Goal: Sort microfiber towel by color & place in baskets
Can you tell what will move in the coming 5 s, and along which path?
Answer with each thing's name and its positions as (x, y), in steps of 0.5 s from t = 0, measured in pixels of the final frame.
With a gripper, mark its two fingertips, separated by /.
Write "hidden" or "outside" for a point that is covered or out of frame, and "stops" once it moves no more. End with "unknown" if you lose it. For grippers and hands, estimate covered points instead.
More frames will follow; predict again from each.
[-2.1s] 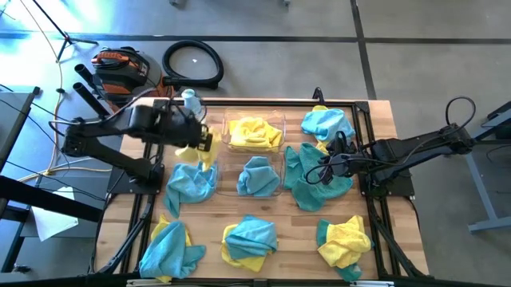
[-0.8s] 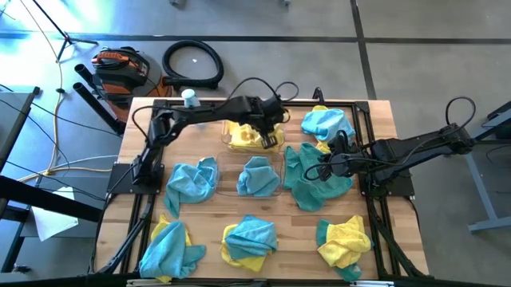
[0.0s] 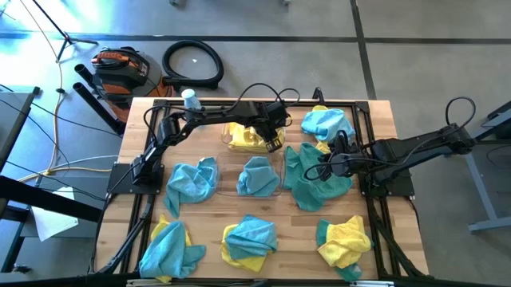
teal green towel: (319, 179) (319, 179) (319, 179) (319, 179) (319, 179) (316, 170) (304, 161) (263, 166) (236, 168) (233, 173) (232, 176)
robot's left gripper: (272, 136)/(272, 138) (271, 125)/(274, 129) (260, 141)/(263, 146) (238, 162)/(240, 166) (219, 166)/(222, 170) (202, 166)/(204, 171) (193, 167)/(195, 171) (190, 164)/(192, 169) stops
robot's right gripper: (318, 159)/(320, 157) (318, 159)/(320, 157) (322, 174)/(324, 172) (322, 180)/(324, 178) (321, 182)/(323, 180) (319, 175)/(319, 175) (304, 148)/(304, 148) (255, 157)/(255, 157) (229, 171)/(229, 171) (228, 177)/(228, 177) (231, 179)/(232, 178)

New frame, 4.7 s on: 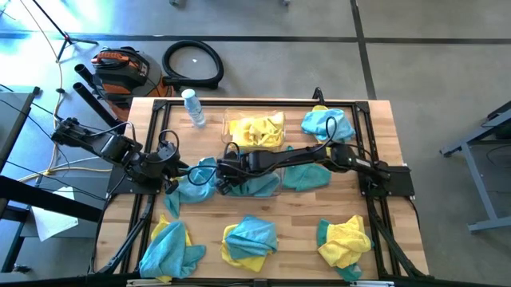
light blue towel: (252, 238) (252, 238) (252, 238) (252, 238) (252, 238) (252, 238) (252, 238) (252, 238) (243, 235) (244, 202) (243, 174)
robot's left gripper: (189, 167)/(190, 172) (189, 167)/(190, 172) (188, 169)/(189, 174) (199, 177)/(200, 182) (221, 197)/(222, 200) (241, 221)/(242, 225) (244, 237)/(245, 240) (243, 241)/(243, 241) (246, 226)/(246, 226) (242, 182)/(242, 182) (238, 141)/(238, 141)
robot's right gripper: (231, 179)/(231, 179) (230, 180)/(233, 178) (227, 178)/(233, 174) (264, 181)/(264, 180) (294, 199)/(294, 199) (313, 209)/(313, 209) (315, 213)/(315, 213) (315, 213)/(315, 213) (314, 211)/(314, 211) (312, 209)/(312, 209) (309, 203)/(309, 203)

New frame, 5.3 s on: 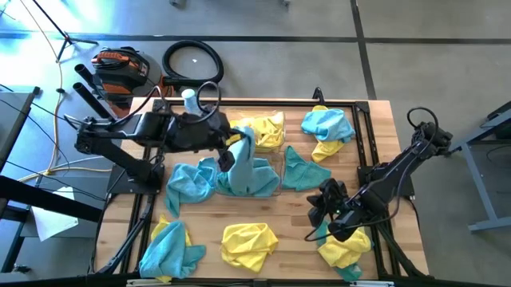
light blue towel: (242, 159) (261, 171) (262, 173) stops
robot's left gripper: (246, 134)/(246, 134) (252, 154)/(252, 154) (262, 180)/(262, 180) (265, 179)/(265, 179) (269, 183)/(269, 184) (267, 183)/(271, 186) (266, 177)/(270, 180) (257, 182)/(259, 187) (235, 174)/(236, 180) (211, 163)/(212, 168) (208, 158)/(209, 164)
robot's right gripper: (307, 199)/(307, 199) (307, 198)/(307, 198) (308, 197)/(308, 197) (309, 197)/(309, 197) (310, 196)/(310, 196) (310, 199)/(310, 199) (311, 198)/(311, 198) (309, 194)/(309, 194) (302, 178)/(306, 176) (312, 151)/(320, 151) (319, 152)/(326, 153)

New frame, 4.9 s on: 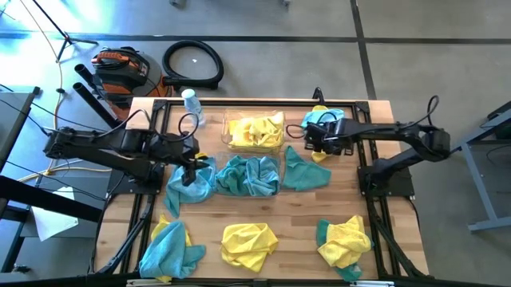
yellow towel: (326, 137) (326, 137) (321, 124) (316, 110) (327, 114) (277, 91) (252, 116) (245, 119) (244, 124) (244, 128) (244, 130)
robot's left gripper: (208, 159)/(209, 164) (209, 155)/(210, 161) (210, 155)/(211, 160) (210, 155)/(211, 160) (210, 155)/(211, 160) (209, 150)/(211, 155) stops
robot's right gripper: (319, 149)/(327, 151) (322, 156)/(328, 158) (330, 149)/(330, 149) (336, 110)/(336, 110) (322, 88)/(322, 88) (285, 73)/(285, 73) (252, 86)/(252, 86) (243, 95)/(243, 95) (250, 113)/(250, 113) (245, 130)/(245, 130) (248, 139)/(248, 138)

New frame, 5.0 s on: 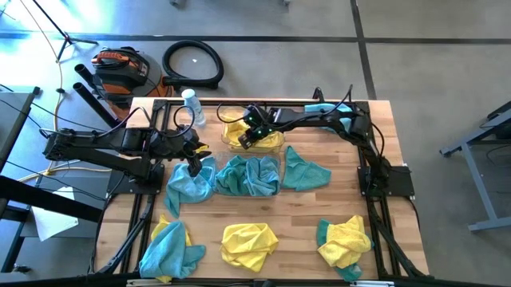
robot's left gripper: (209, 147)/(211, 152) (209, 147)/(211, 152) (208, 147)/(211, 152) (208, 147)/(211, 152) (208, 148)/(211, 153) (208, 148)/(210, 153) (208, 153)/(210, 158) (210, 172)/(211, 176) (199, 205)/(201, 206) (173, 230)/(176, 231) (163, 251)/(170, 254)
robot's right gripper: (248, 139)/(248, 138) (246, 131)/(250, 128) (234, 117)/(237, 114) (241, 130)/(242, 129) (243, 129)/(243, 128) (255, 124)/(255, 124) (288, 153)/(288, 153) (307, 177)/(307, 177) (318, 191)/(318, 191) (322, 195)/(322, 195) (321, 194)/(321, 194)

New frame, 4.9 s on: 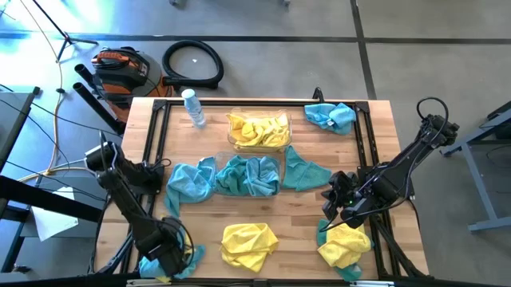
light blue towel: (170, 254) (170, 255) (176, 249) (194, 223) (222, 175) (240, 165) (237, 173) (239, 175) (242, 176) stops
robot's left gripper: (162, 248)/(169, 251) (161, 255)/(162, 255) (166, 246)/(166, 246) (198, 208)/(198, 208) (227, 158)/(227, 158) (230, 130)/(230, 130) (231, 162)/(231, 162) (242, 159)/(242, 159) (257, 176)/(257, 176) (261, 183)/(261, 183) (265, 183)/(266, 184)
robot's right gripper: (322, 195)/(322, 195) (321, 194)/(321, 194) (321, 194)/(321, 194) (321, 193)/(321, 193) (320, 191)/(320, 191) (319, 188)/(319, 188) (318, 184)/(318, 184) (317, 184)/(317, 184) (315, 185)/(315, 185) stops

